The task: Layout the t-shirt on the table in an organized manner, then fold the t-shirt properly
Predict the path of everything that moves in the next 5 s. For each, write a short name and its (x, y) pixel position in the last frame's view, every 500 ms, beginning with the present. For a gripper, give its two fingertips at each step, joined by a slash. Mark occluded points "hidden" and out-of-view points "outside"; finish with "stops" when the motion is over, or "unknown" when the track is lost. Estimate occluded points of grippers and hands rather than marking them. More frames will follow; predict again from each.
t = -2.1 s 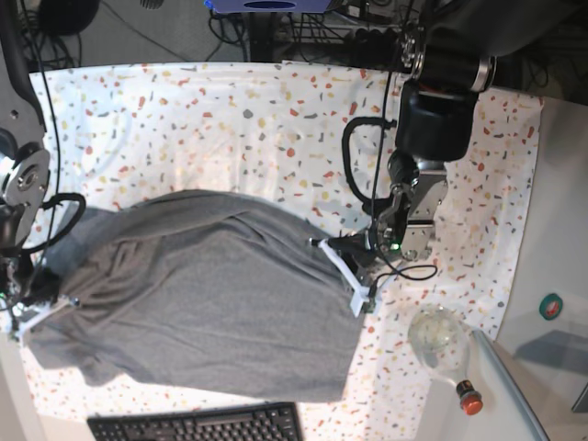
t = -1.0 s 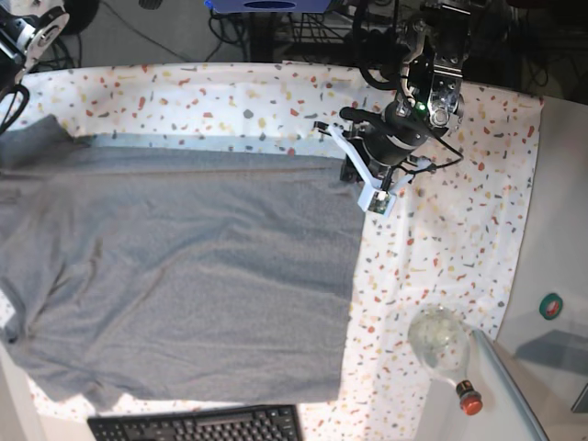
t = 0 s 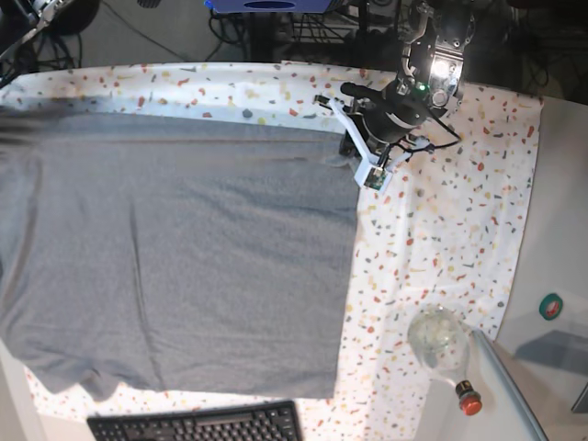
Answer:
grey t-shirt: (170, 253) (179, 249) (183, 253) (184, 262) (185, 274) (185, 285) stops
robot's left gripper: (350, 152)/(349, 151) (386, 164)/(385, 163) (380, 159)/(379, 159) (375, 204)/(374, 203) (378, 234)/(377, 234) (378, 242)/(377, 242) (370, 253)/(369, 253) (402, 286)/(346, 285) (421, 204)/(391, 221) (392, 220)/(364, 234) (383, 215)/(382, 216)
robot's right gripper: outside outside outside outside outside (18, 266)/(17, 266) (19, 268)/(19, 268) outside outside (8, 162)/(4, 140) (16, 190)/outside

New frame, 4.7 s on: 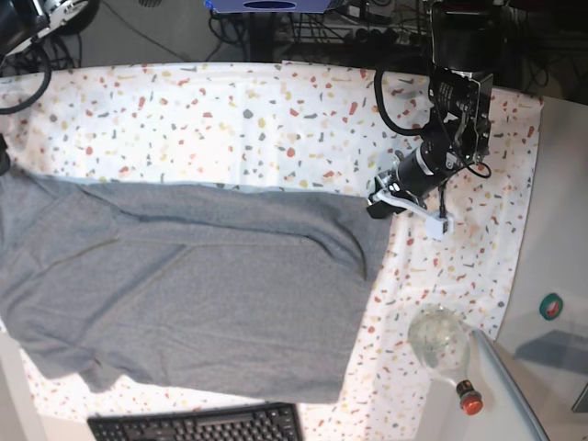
grey t-shirt: (186, 287) (189, 285) (193, 283) (195, 282) (197, 281) (201, 280) (201, 279) (201, 279) (206, 276) (212, 274) (213, 273)
robot's left gripper: (375, 212)/(372, 213) (382, 213)/(381, 213) (391, 211)/(389, 211) (390, 211)/(389, 211) (391, 210)/(390, 211) (398, 205)/(396, 205) (398, 207)/(397, 207) (398, 209)/(397, 209) (409, 208)/(408, 209) (415, 206)/(414, 207) (419, 206)/(418, 207)
robot's right gripper: outside (17, 191)/outside (18, 195)/outside (19, 192)/(2, 185) (12, 189)/(12, 188) (19, 186)/(8, 182) (34, 188)/(11, 178) (23, 184)/(22, 183) (20, 192)/(20, 192) (32, 206)/(31, 205) (29, 208)/(29, 208)

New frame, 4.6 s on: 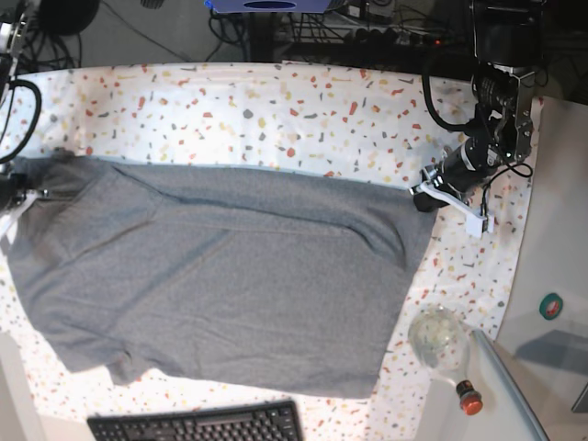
grey t-shirt: (213, 274) (213, 273) (213, 273) (213, 273) (213, 273) (213, 273) (213, 273) (214, 272) (216, 269) (213, 248) (215, 230)
robot's left gripper: (420, 206)/(418, 207) (419, 206)/(418, 207) (419, 206)/(418, 207) (419, 206)/(418, 206) (419, 206)/(417, 206) (419, 206)/(417, 206) (419, 206)/(418, 206) (419, 206)/(418, 206) (418, 198)/(416, 198) (415, 182)/(414, 182) (422, 127)/(420, 127)
robot's right gripper: (29, 207)/(28, 207) (29, 212)/(28, 212) (22, 219)/(21, 219) outside (30, 192)/(14, 160) (40, 181)/(35, 148) (34, 175)/(32, 154) (34, 187)/(32, 165) (41, 175)/(40, 174) (2, 189)/(1, 188) (7, 160)/(7, 158)

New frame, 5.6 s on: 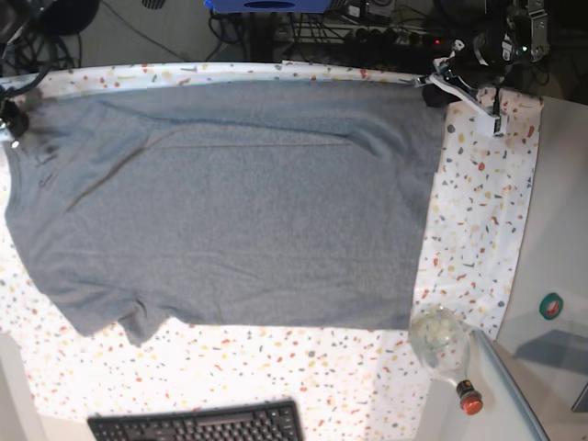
robot's left gripper: (432, 101)/(431, 101) (431, 95)/(429, 95) (432, 100)/(430, 100) (433, 102)/(431, 102) (444, 97)/(422, 103) (527, 113)/(501, 130) (418, 150)/(418, 150) (411, 171)/(410, 171) (492, 150)/(491, 150) (493, 141)/(493, 141) (491, 140)/(490, 140)
robot's right gripper: (17, 135)/(16, 134) (20, 130)/(19, 129) (25, 125)/(25, 124) (15, 115)/(14, 114) (17, 121)/(11, 105) outside outside outside (11, 233)/outside (21, 224)/(20, 222) (32, 210)/(30, 209)

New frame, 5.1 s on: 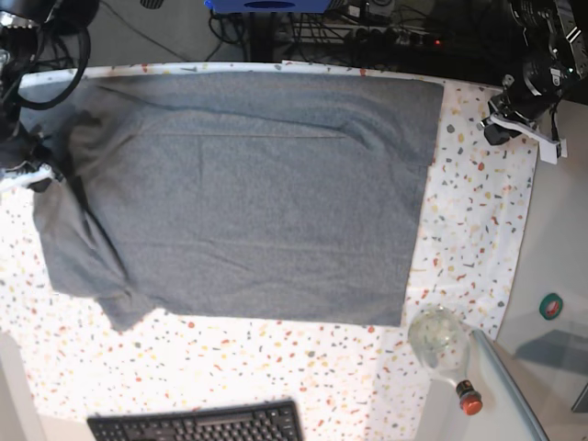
grey t-shirt: (225, 196) (227, 196) (229, 196) (231, 196) (230, 196) (228, 195) (226, 194) (225, 184) (224, 170) stops
robot's left gripper: (491, 140)/(490, 140) (492, 141)/(492, 141) (493, 139)/(493, 139) (493, 139)/(492, 140) (491, 139)/(491, 139) (460, 216)/(424, 229) (416, 252)/(382, 264) (411, 231)/(410, 231) (424, 192)/(423, 192) (463, 192)/(425, 210) (438, 236)/(398, 252)
robot's right gripper: (39, 191)/(37, 190) (76, 186)/(56, 172) (52, 246)/(35, 229) (58, 250)/(41, 234) (55, 241)/(55, 240) (44, 250)/(44, 249) (29, 267)/(29, 267) stops

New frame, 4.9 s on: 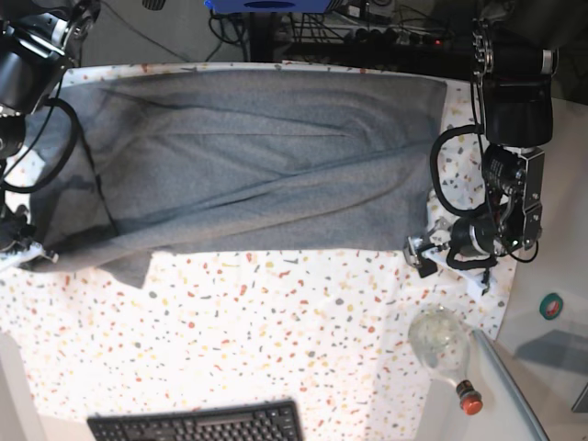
grey t-shirt: (223, 166) (223, 169) (223, 169) (223, 187) (221, 192) (219, 177) (219, 160) (217, 154) (217, 151) stops
robot's left gripper: (449, 240)/(409, 257) (439, 235)/(420, 243) (425, 245)/(424, 246) (431, 324)/(430, 325) (430, 314)/(429, 315) (444, 264)/(443, 264) (448, 207)/(447, 207) (447, 164)/(446, 165) (449, 153)/(448, 154) (446, 136)/(444, 136) (435, 132)/(434, 133)
robot's right gripper: (27, 268)/(27, 268) (25, 269)/(25, 268) (26, 278)/(26, 278) (32, 321)/(31, 321) (37, 308)/(37, 308) (30, 293)/(29, 293) (29, 231)/(29, 231) (25, 206)/(25, 206) (25, 194)/(25, 194) (28, 184)/(27, 184) (29, 174)/(29, 174)

